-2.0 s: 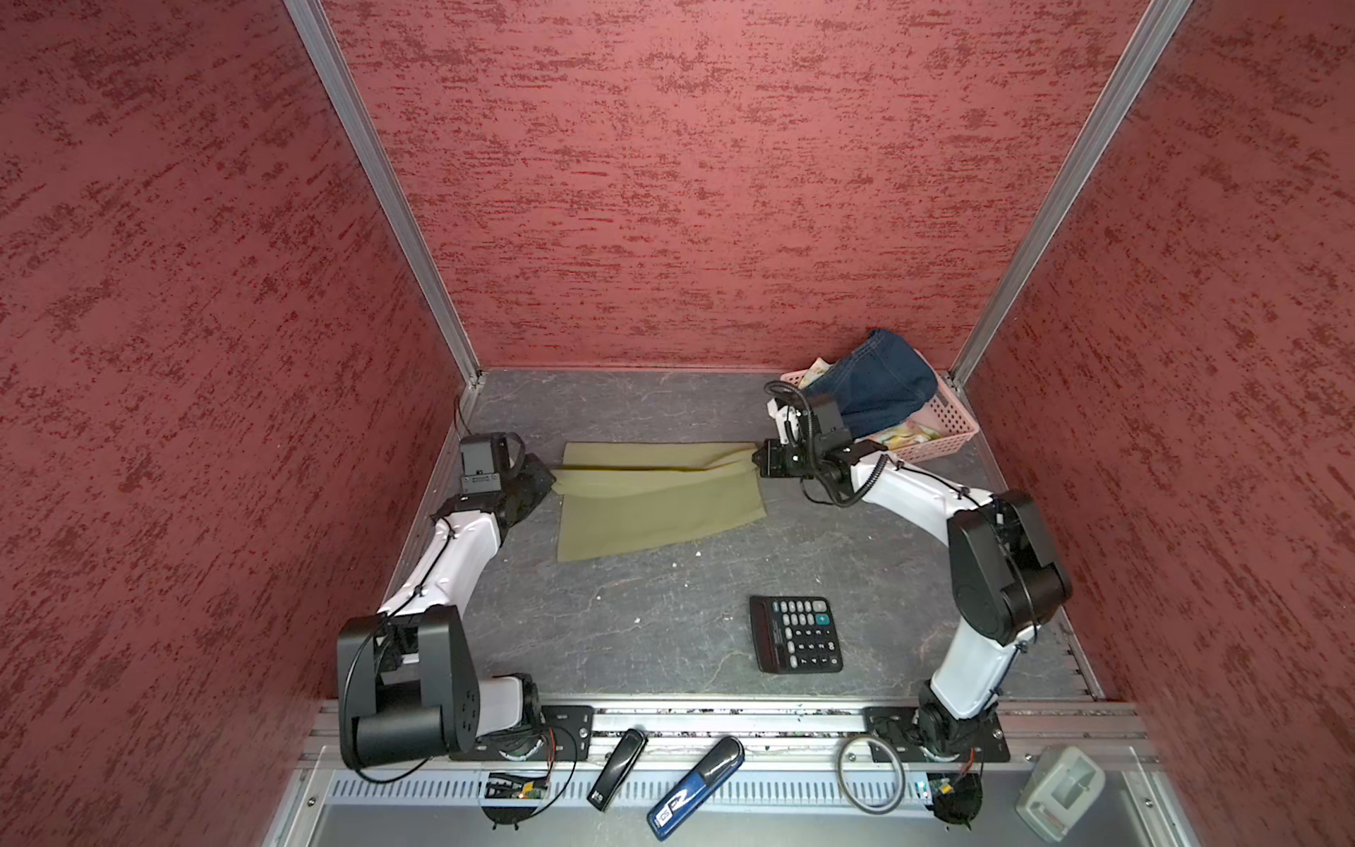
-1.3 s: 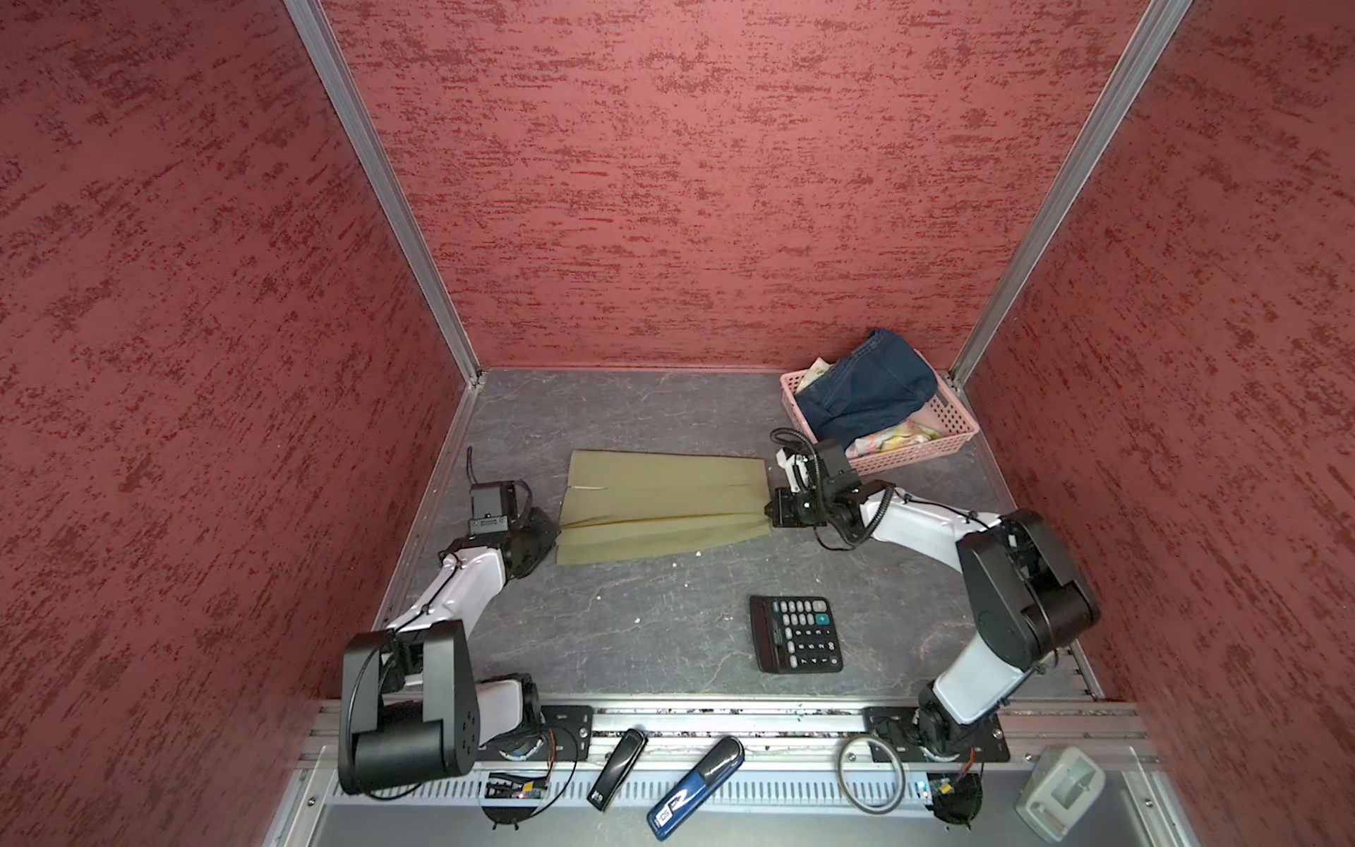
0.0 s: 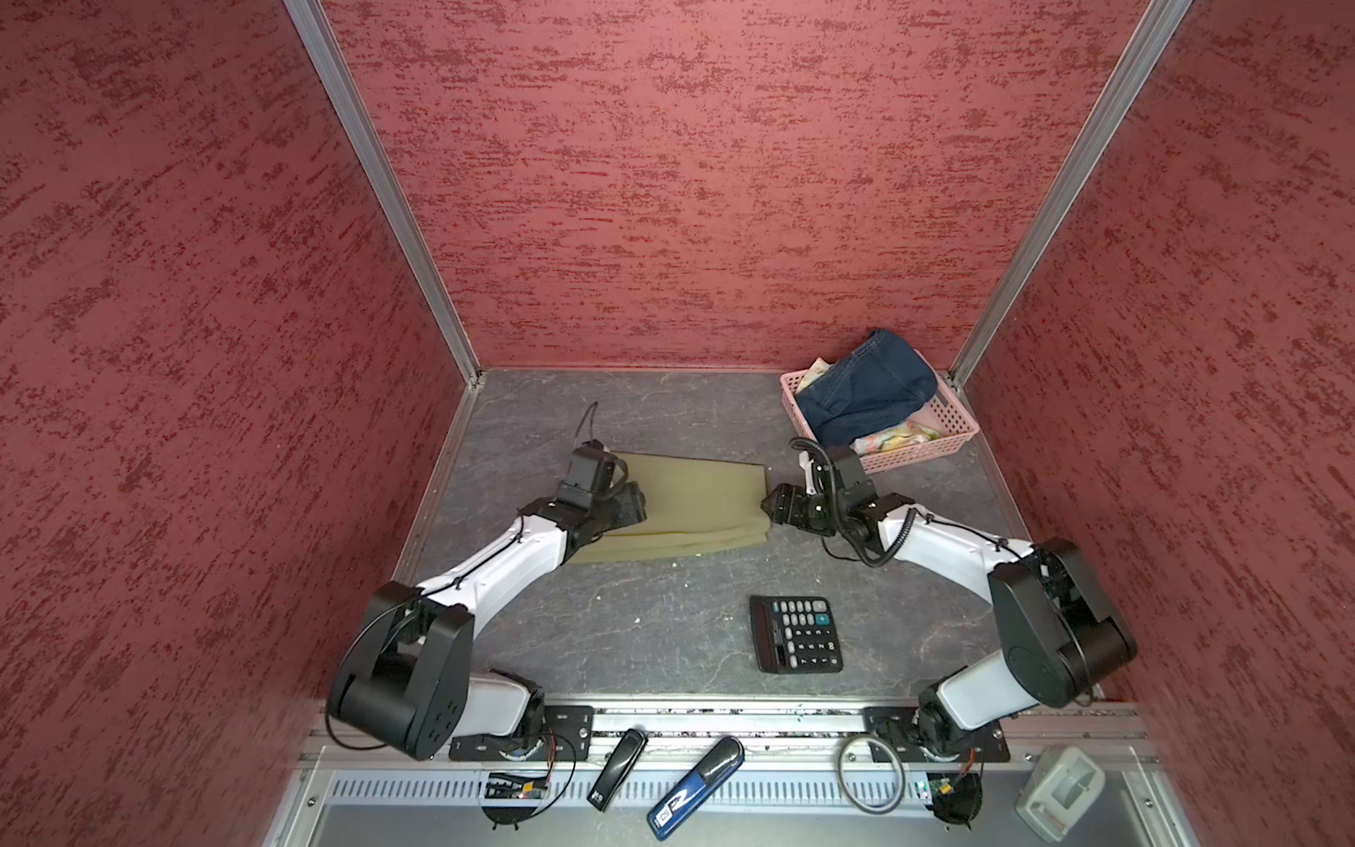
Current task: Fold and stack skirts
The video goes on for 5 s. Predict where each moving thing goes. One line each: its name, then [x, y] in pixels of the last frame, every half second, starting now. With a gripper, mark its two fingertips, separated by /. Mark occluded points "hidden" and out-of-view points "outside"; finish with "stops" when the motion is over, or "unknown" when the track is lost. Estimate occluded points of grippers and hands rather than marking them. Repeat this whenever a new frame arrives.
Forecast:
olive green skirt: [663, 504] [663, 504] [663, 504] [664, 504] [666, 504] [665, 503] [653, 501] [643, 500] [636, 502] [639, 503] [650, 503]
robot's left gripper: [609, 509]/[643, 500] [627, 527]/[659, 524] [633, 530]/[664, 528] [637, 530]/[667, 529] [638, 531]/[668, 530] [641, 529]/[671, 528] [643, 526]/[673, 525] [644, 526]/[673, 525] [630, 520]/[658, 513] [559, 501]/[581, 481] [567, 540]/[582, 520]
robot's right gripper: [761, 506]/[791, 515] [764, 519]/[787, 544] [750, 517]/[769, 547] [753, 522]/[767, 551] [754, 528]/[758, 537] [765, 518]/[765, 519] [747, 484]/[747, 484] [709, 481]/[710, 481] [695, 474]/[696, 474] [722, 470]/[722, 470] [740, 470]/[740, 470]

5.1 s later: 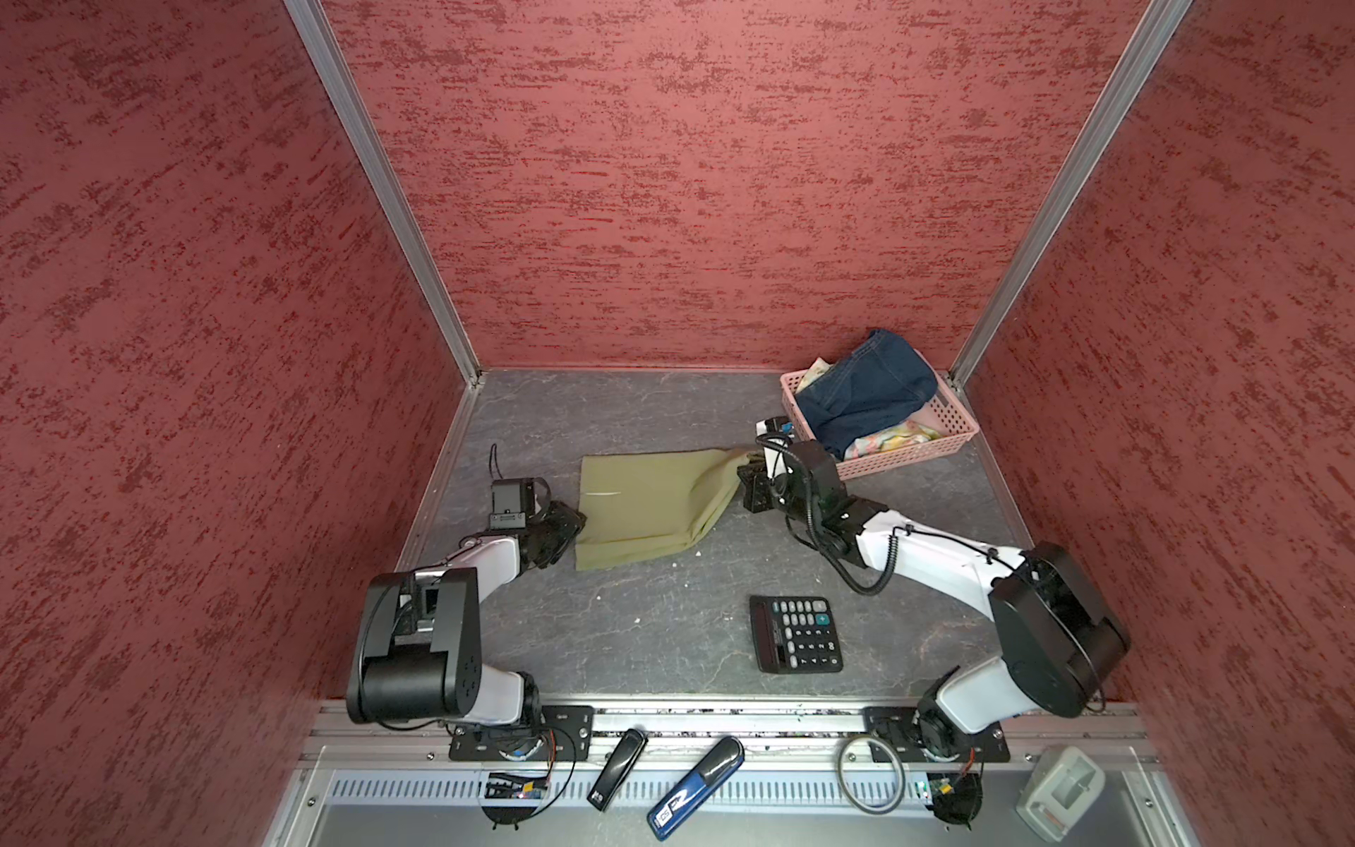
olive green skirt: [652, 504] [658, 502] [652, 502] [649, 505] [648, 508] [648, 510] [651, 512] [668, 511] [685, 510] stops
robot's left gripper: [570, 537]/[585, 518] [593, 520]/[607, 506] [599, 519]/[613, 507] [601, 520]/[616, 507] [605, 520]/[620, 508] [606, 520]/[621, 508] [595, 512]/[613, 497] [597, 509]/[617, 494] [615, 498]/[636, 486] [632, 504]/[656, 494] [640, 501]/[665, 496]
robot's right gripper: [740, 470]/[741, 470] [734, 468]/[735, 468] [712, 460]/[713, 460] [670, 479]/[671, 478] [647, 501]/[647, 501] [641, 513]/[642, 512] [669, 520]/[670, 519] [726, 506]/[727, 505] [762, 507]/[789, 514] [778, 497]/[812, 510] [786, 518]/[814, 536]

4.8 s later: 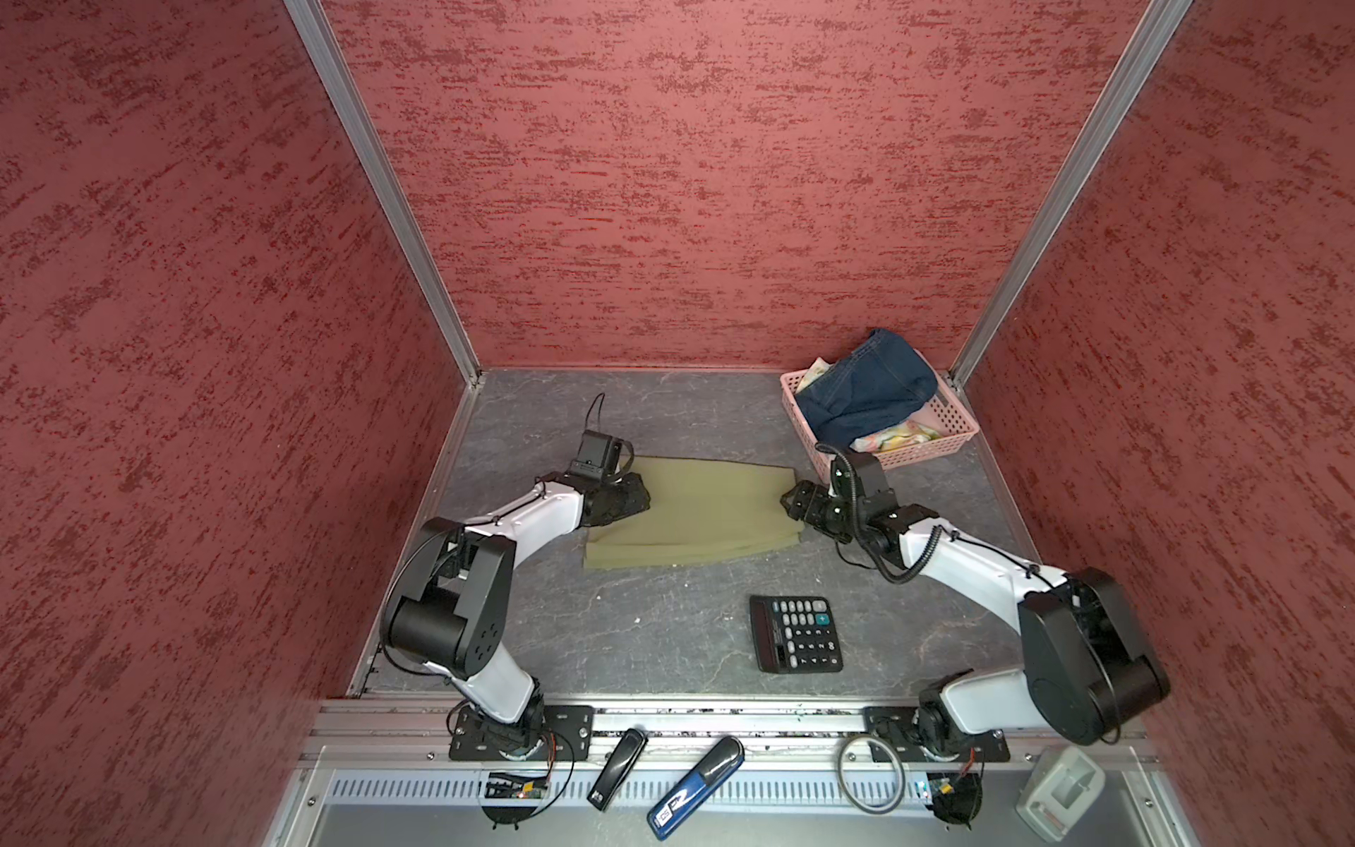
robot's left gripper: [624, 506]/[649, 497] [680, 497]/[705, 498] [689, 507]/[712, 513] [685, 506]/[704, 513] [614, 489]/[641, 484] [573, 513]/[598, 495] [590, 500]/[600, 493] stops
robot's right gripper: [782, 501]/[813, 517] [781, 516]/[806, 535] [778, 512]/[800, 530] [774, 502]/[796, 517] [777, 498]/[802, 511] [777, 492]/[803, 503] [776, 491]/[802, 499] [776, 489]/[801, 497] [776, 488]/[793, 494] [771, 486]/[787, 492] [778, 487]/[778, 487]

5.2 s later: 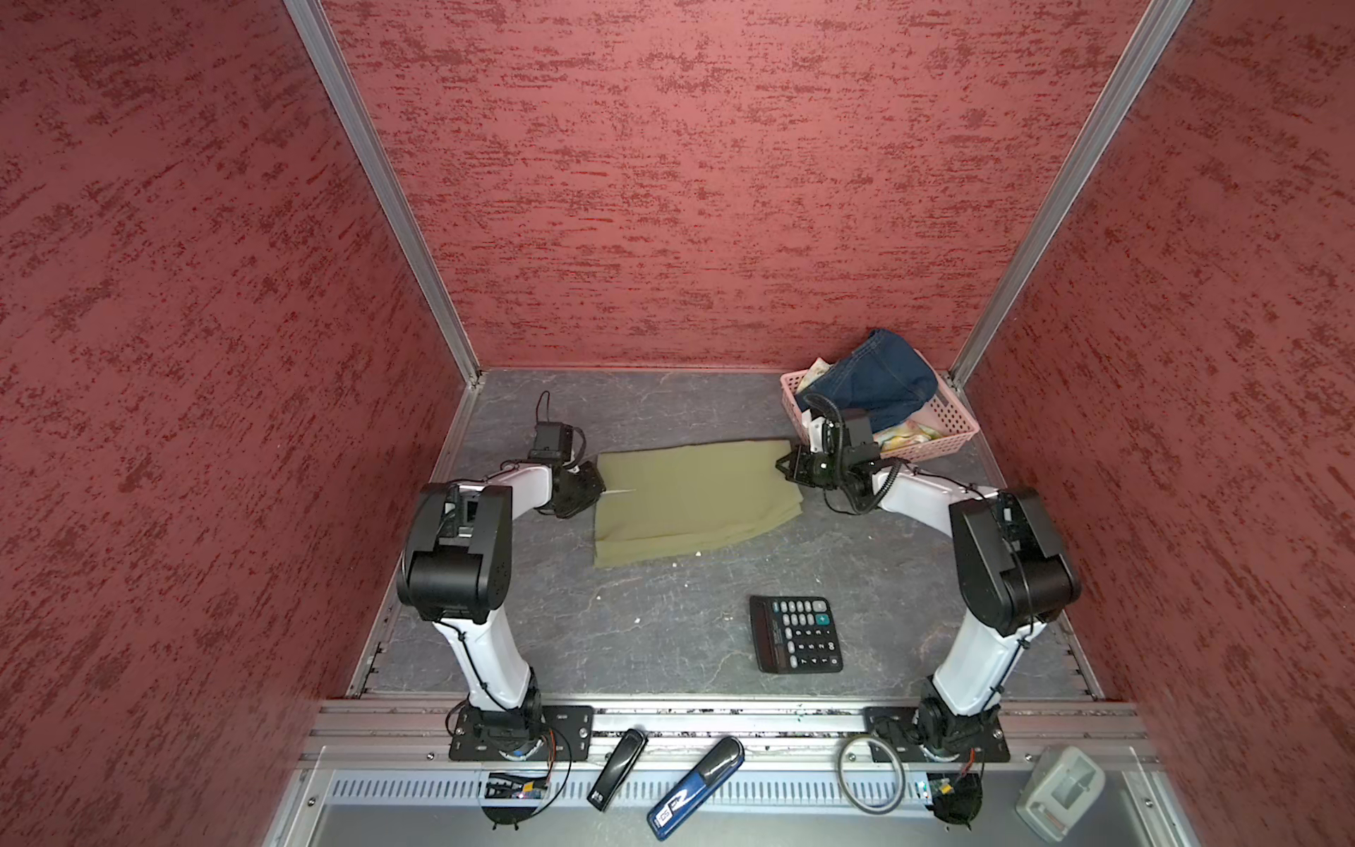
olive green skirt: [692, 500] [687, 494] [673, 499] [662, 503] stops
robot's left gripper: [597, 496]/[598, 495] [599, 495]/[600, 495] [602, 495]/[603, 495] [603, 495]/[604, 495] [603, 495]/[604, 495] [603, 495]/[604, 495] [603, 495]/[604, 495] [603, 495]/[604, 495] [564, 482]/[592, 462] [588, 501]/[618, 483] [598, 500]/[629, 487]
robot's right gripper: [777, 464]/[778, 465] [759, 445]/[760, 445] [715, 446]/[716, 446] [666, 450]/[667, 450] [643, 465]/[644, 465] [626, 466]/[628, 466] [617, 484]/[633, 485] [631, 455]/[657, 457] [717, 467]/[747, 473] [709, 470]/[740, 469] [707, 478]/[737, 475]

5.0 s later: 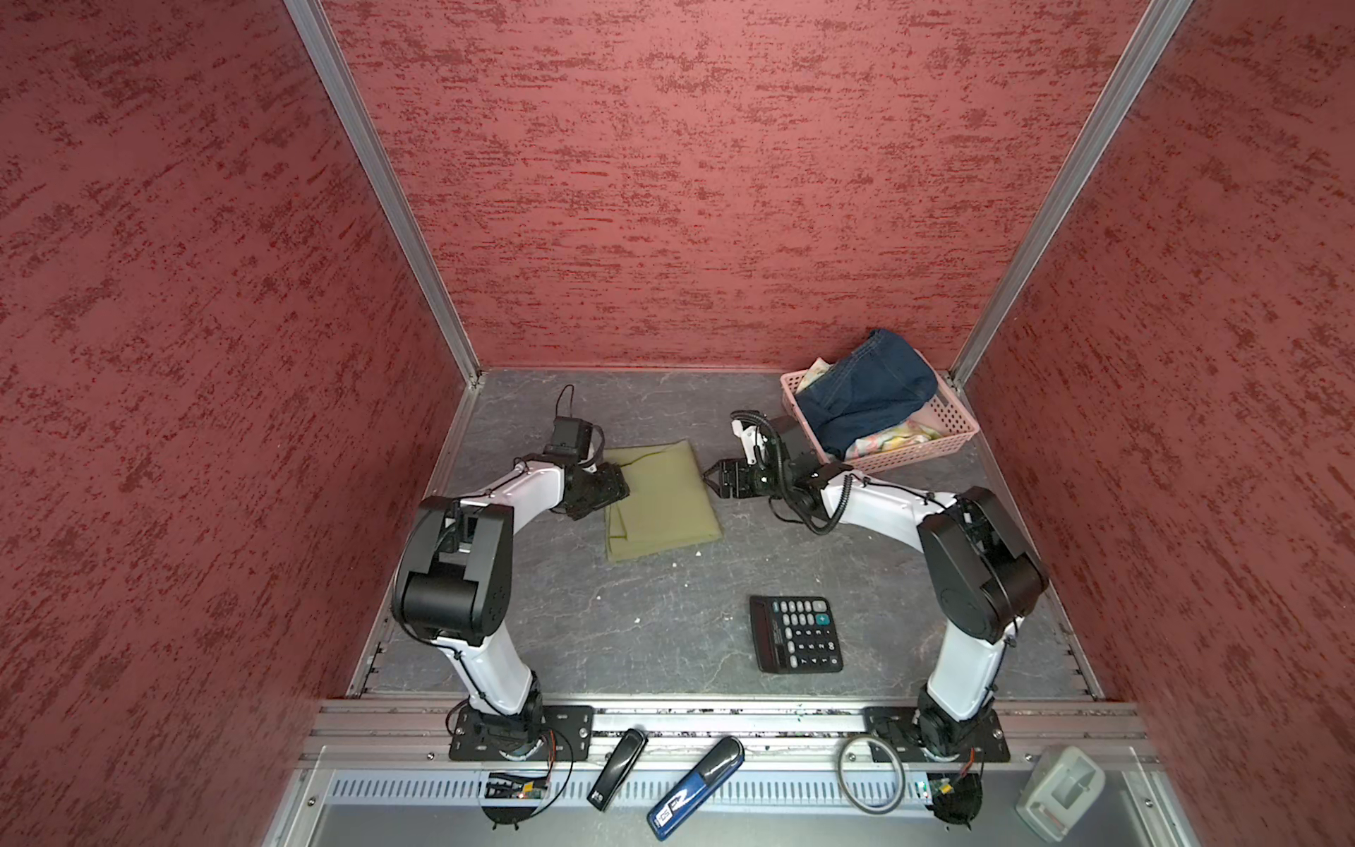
olive green skirt: [658, 500] [658, 500] [658, 500] [656, 500] [606, 479] [578, 472] [574, 466] [574, 466] [571, 460] [565, 447] [572, 432]
robot's left gripper: [597, 503]/[628, 489] [657, 472]/[695, 467] [667, 513]/[705, 502] [632, 511]/[667, 495] [572, 482]/[599, 459] [558, 434]/[593, 406] [597, 512]/[649, 494] [600, 559]/[649, 542] [592, 546]/[634, 522] [594, 517]/[629, 487] [572, 486]/[601, 455]
robot's right gripper: [705, 477]/[735, 474] [791, 425]/[824, 436] [802, 427]/[836, 440] stops

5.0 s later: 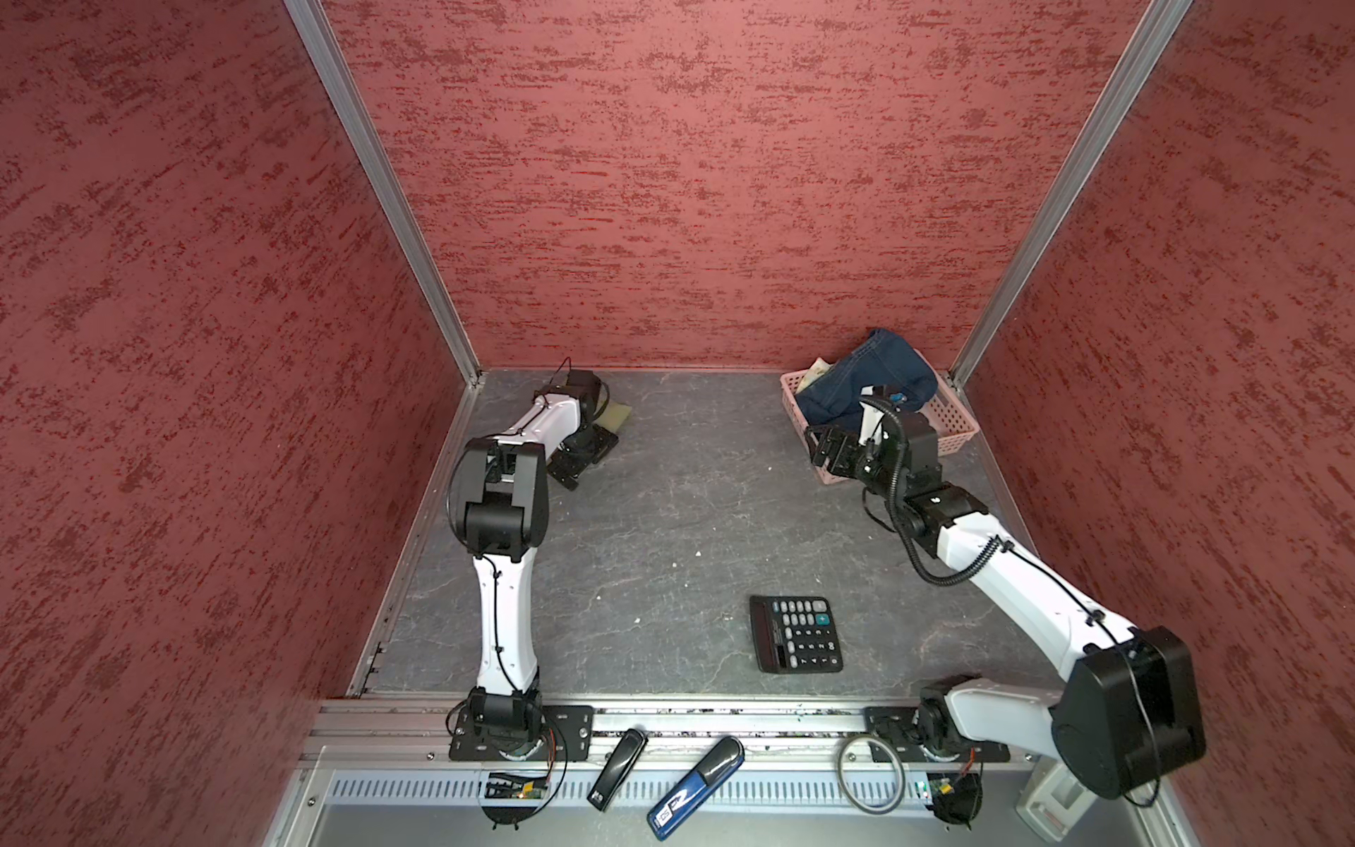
olive green skirt: [572, 432] [559, 419] [550, 407] stops
dark blue denim skirt: [868, 390] [868, 390] [868, 390] [868, 390] [868, 390] [868, 389] [875, 374] [893, 317] [813, 313] [714, 447] [737, 495]
robot's left gripper: [572, 486]/[601, 455] [569, 467]/[586, 430] [566, 453]/[576, 412] [611, 426]/[642, 392] [679, 449]/[723, 444] [701, 375]/[730, 332] [691, 399]/[723, 352] [676, 439]/[711, 396] [595, 458]/[624, 415] [541, 450]/[572, 407] [606, 429]/[654, 412]
robot's right gripper: [807, 431]/[845, 439] [802, 438]/[840, 446] [802, 435]/[840, 443] [809, 398]/[850, 409] [893, 359]/[927, 381] [907, 381]/[928, 397] [928, 342]/[930, 343] [945, 253]/[947, 255] [820, 233]/[822, 233] [753, 440]/[769, 440] [783, 385]/[822, 393]

